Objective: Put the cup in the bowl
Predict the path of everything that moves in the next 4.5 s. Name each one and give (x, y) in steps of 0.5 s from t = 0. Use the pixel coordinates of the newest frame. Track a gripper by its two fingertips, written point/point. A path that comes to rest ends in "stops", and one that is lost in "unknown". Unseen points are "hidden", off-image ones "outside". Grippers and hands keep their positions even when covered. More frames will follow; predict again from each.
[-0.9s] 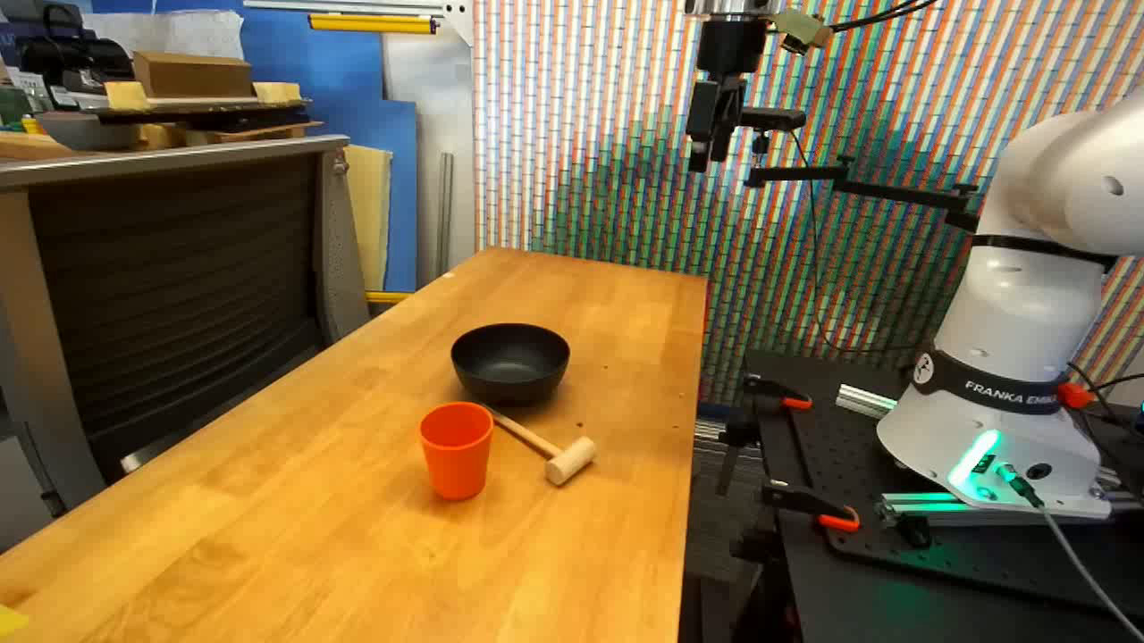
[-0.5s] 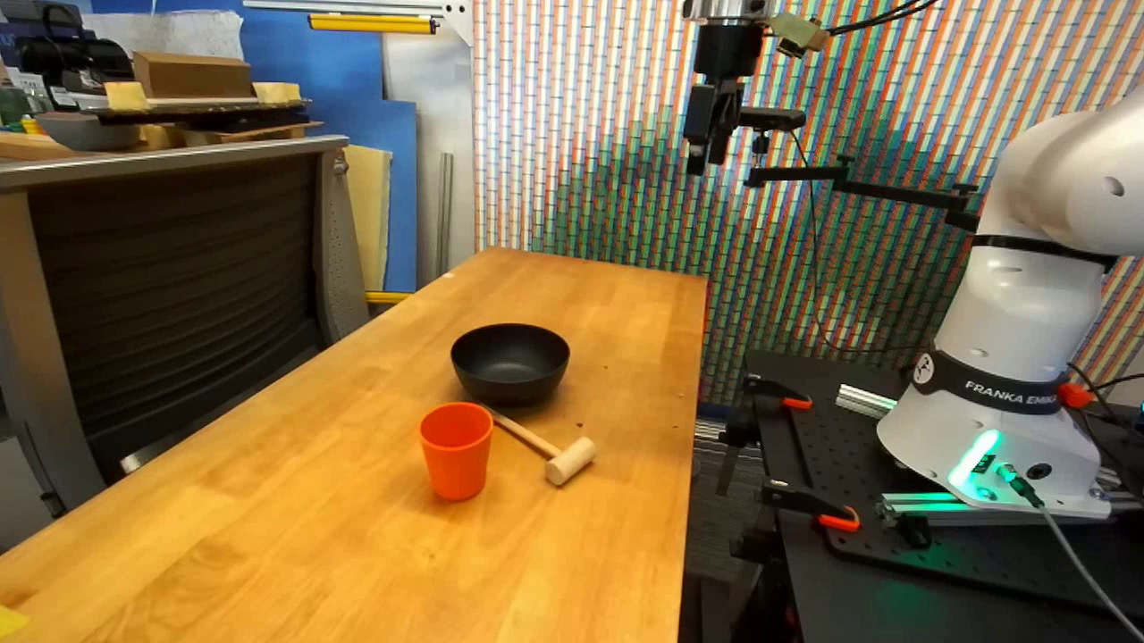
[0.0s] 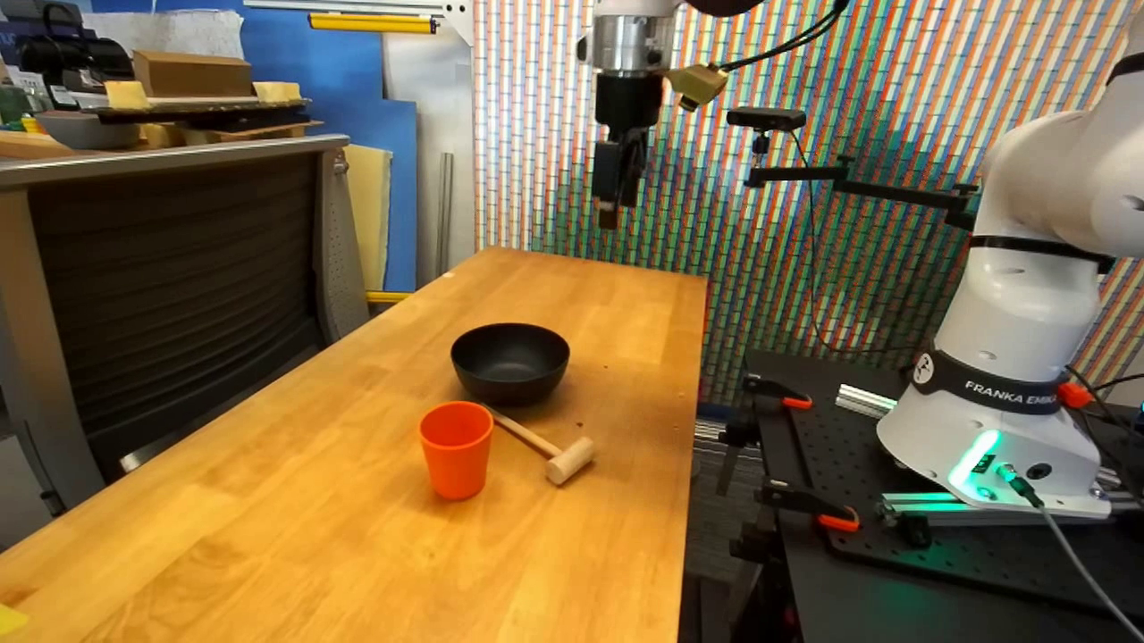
orange cup: (458, 450) (458, 450) (458, 449) (449, 436) (440, 422) (425, 383) (461, 273) (518, 307) (527, 333) (525, 351)
gripper: (628, 206)/(610, 227) (534, 282)/(520, 316) (470, 358)/(458, 404) (448, 385)/(437, 424) (451, 412)/(447, 422) (438, 371)/(437, 373) (473, 256)/(471, 257) (545, 298)/(543, 299) (533, 340)/(531, 341) (528, 323)/(507, 334)

